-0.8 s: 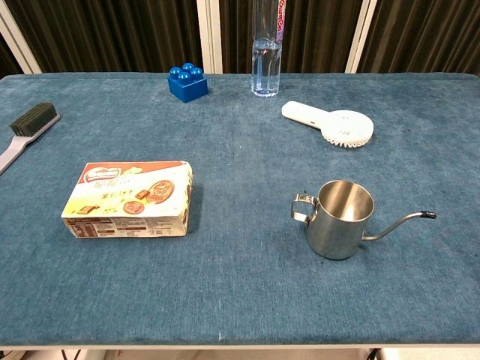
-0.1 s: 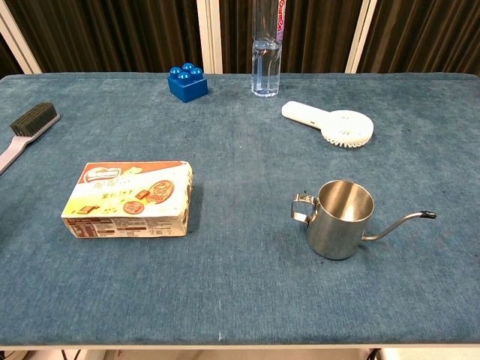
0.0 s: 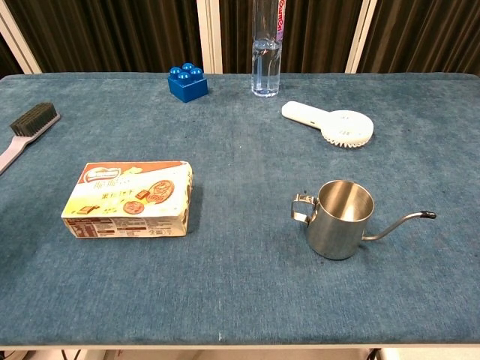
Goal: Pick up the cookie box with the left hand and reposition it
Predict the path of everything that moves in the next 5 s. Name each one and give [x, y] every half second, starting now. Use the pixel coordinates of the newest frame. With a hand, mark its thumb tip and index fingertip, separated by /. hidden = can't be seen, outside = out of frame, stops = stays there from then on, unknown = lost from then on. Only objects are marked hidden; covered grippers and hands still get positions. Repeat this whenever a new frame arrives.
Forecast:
yellow and red cookie box: [129, 200] [129, 200] [129, 200] [129, 200] [129, 193] [163, 158] [201, 121] [200, 126] [181, 135] [176, 137] [175, 137]
left robot hand: outside [81, 200]/[140, 93] [142, 226]/[192, 139] [164, 234]/[203, 158] [160, 222]/[192, 152] [190, 176]/[203, 103] [217, 122]/[211, 52] [207, 123]/[196, 61] [182, 138]/[185, 67] [155, 141]/[180, 60] [156, 141]/[192, 60]

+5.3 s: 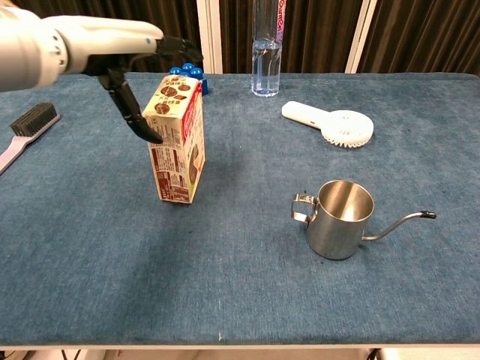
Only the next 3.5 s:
yellow and red cookie box: [175, 137] [177, 136] [188, 128] [199, 117] [188, 149] [186, 158] stops
left robot hand: [161, 141]/[201, 60] [173, 150]/[208, 76] [186, 131]/[202, 71] [186, 118]/[196, 68] [169, 160]/[182, 110] [112, 159]/[124, 93] [29, 137]/[35, 46] outside

